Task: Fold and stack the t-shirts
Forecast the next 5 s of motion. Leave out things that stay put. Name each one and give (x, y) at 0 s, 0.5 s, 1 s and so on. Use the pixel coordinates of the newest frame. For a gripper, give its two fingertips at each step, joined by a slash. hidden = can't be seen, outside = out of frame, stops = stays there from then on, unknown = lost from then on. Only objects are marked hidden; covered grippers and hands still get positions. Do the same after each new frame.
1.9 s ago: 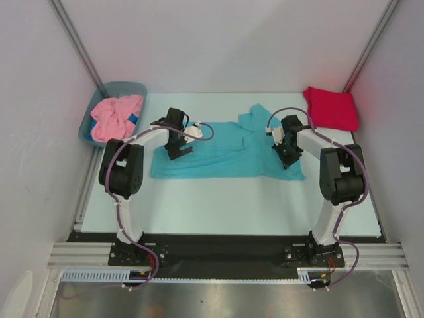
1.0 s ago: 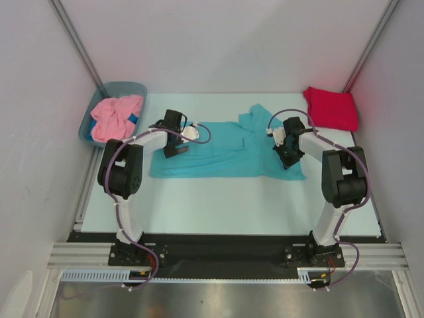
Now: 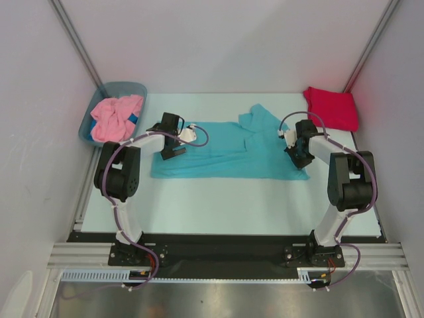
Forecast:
robot's left gripper: (158, 135)/(165, 154) (156, 135)/(163, 153) (149, 72)/(168, 85) (162, 114)/(179, 122) (164, 124)/(177, 135) (170, 152)/(170, 152) (174, 160)/(174, 160) (170, 168)/(170, 168) (167, 172)/(167, 172) (165, 173)/(165, 173) (163, 175)/(163, 175)
robot's right gripper: (299, 168)/(299, 168) (297, 148)/(303, 144) (273, 113)/(291, 103) (268, 115)/(285, 111) (272, 144)/(277, 142) (285, 146)/(285, 146) (284, 159)/(284, 159) (286, 163)/(286, 163) (291, 166)/(291, 166) (292, 172)/(292, 172) (292, 172)/(292, 172)

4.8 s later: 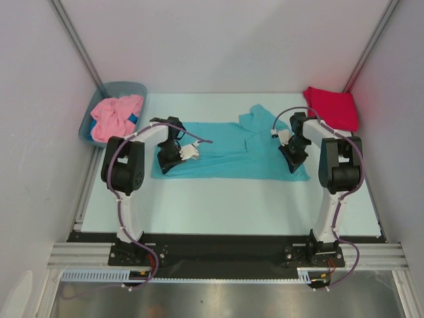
turquoise t-shirt: (233, 149) (232, 150) (231, 154) (230, 159) stops
robot's left gripper: (164, 174)/(164, 174) (158, 177)/(158, 177) (156, 180)/(156, 180) (152, 185)/(152, 185) (150, 160)/(150, 161) (152, 170)/(152, 170) (158, 169)/(158, 169) (161, 168)/(161, 168) (160, 169)/(160, 169) (156, 166)/(156, 166) (157, 157)/(157, 157)
robot's right gripper: (292, 172)/(292, 172) (294, 175)/(294, 175) (299, 180)/(299, 180) (303, 190)/(303, 190) (307, 174)/(307, 174) (287, 169)/(287, 169) (279, 170)/(279, 170) stops

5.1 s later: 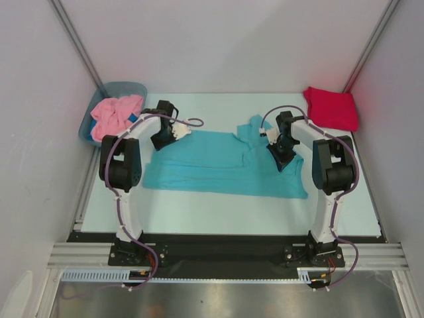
robot's left gripper: (157, 148)/(158, 150) (158, 129)/(165, 139) (161, 108)/(168, 117) (166, 111)/(172, 119) (166, 109)/(173, 117) (168, 110)/(174, 117) (171, 109)/(177, 117) (169, 108)/(176, 116) (166, 117)/(167, 118) (158, 122)/(166, 127) (155, 125)/(163, 129)
robot's right gripper: (279, 170)/(279, 170) (269, 156)/(283, 148) (274, 118)/(287, 113) (266, 109)/(278, 105) (257, 111)/(268, 107) (250, 117)/(260, 114) (257, 114)/(263, 113) (262, 113)/(263, 113) (263, 114)/(263, 114) (265, 114)/(265, 114) (262, 112)/(262, 112)

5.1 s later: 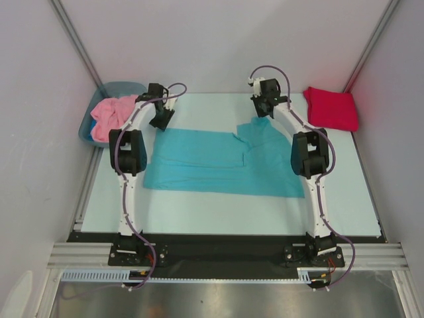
robot's left gripper: (157, 127)/(164, 131) (159, 126)/(165, 129) (157, 125)/(164, 128) (157, 126)/(163, 128) (159, 129)/(164, 131) (157, 130)/(163, 132) (159, 131)/(159, 131) (159, 130)/(159, 130) (158, 128)/(158, 128) (156, 123)/(156, 123) (153, 127)/(153, 127)
robot's right gripper: (261, 112)/(261, 112) (263, 111)/(263, 111) (262, 111)/(262, 111) (262, 110)/(262, 110) (260, 110)/(260, 110) (259, 109)/(259, 109) (259, 109)/(259, 109) (260, 110)/(260, 110) (289, 112)/(289, 112) (300, 116)/(300, 116) (302, 124)/(302, 124)

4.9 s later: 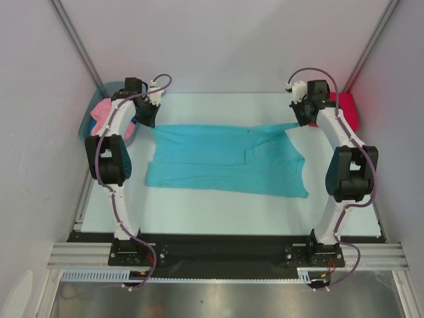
turquoise t-shirt: (227, 159) (227, 162) (227, 163) (227, 165) (227, 166) (227, 166) (227, 168) (227, 170) stops
robot's left gripper: (154, 126)/(154, 126) (152, 131)/(152, 131) (149, 134)/(149, 134) (149, 135)/(149, 135) (149, 135)/(149, 135) (153, 130)/(153, 130) (153, 145)/(153, 145) (153, 149)/(153, 149) (154, 147)/(154, 147) (153, 150)/(154, 150) (142, 141)/(150, 156)
robot's right gripper: (301, 121)/(301, 121) (305, 134)/(305, 134) (308, 139)/(308, 139) (308, 145)/(308, 145) (308, 148)/(308, 148) (306, 152)/(306, 152) (305, 153)/(305, 153) (302, 159)/(302, 159) (301, 165)/(301, 165) (302, 171)/(302, 171) (302, 177)/(311, 165)

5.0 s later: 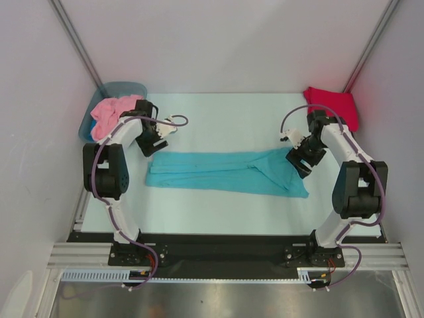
robot's left gripper: (142, 141)/(150, 156) (151, 139)/(157, 147) (161, 150)/(164, 156) (162, 150)/(166, 157) (159, 147)/(163, 155) (159, 147)/(163, 155) (159, 147)/(163, 155) (158, 146)/(162, 154) (159, 142)/(163, 150) (160, 142)/(164, 150) (163, 142)/(167, 150)
robot's right gripper: (302, 177)/(311, 165) (302, 160)/(304, 158) (299, 158)/(299, 158) (273, 163)/(278, 158) (263, 158)/(268, 153) (263, 161)/(267, 157) (265, 158)/(265, 158) (266, 168)/(266, 168) (265, 187)/(265, 187) (264, 191)/(268, 182) (281, 186)/(286, 179)

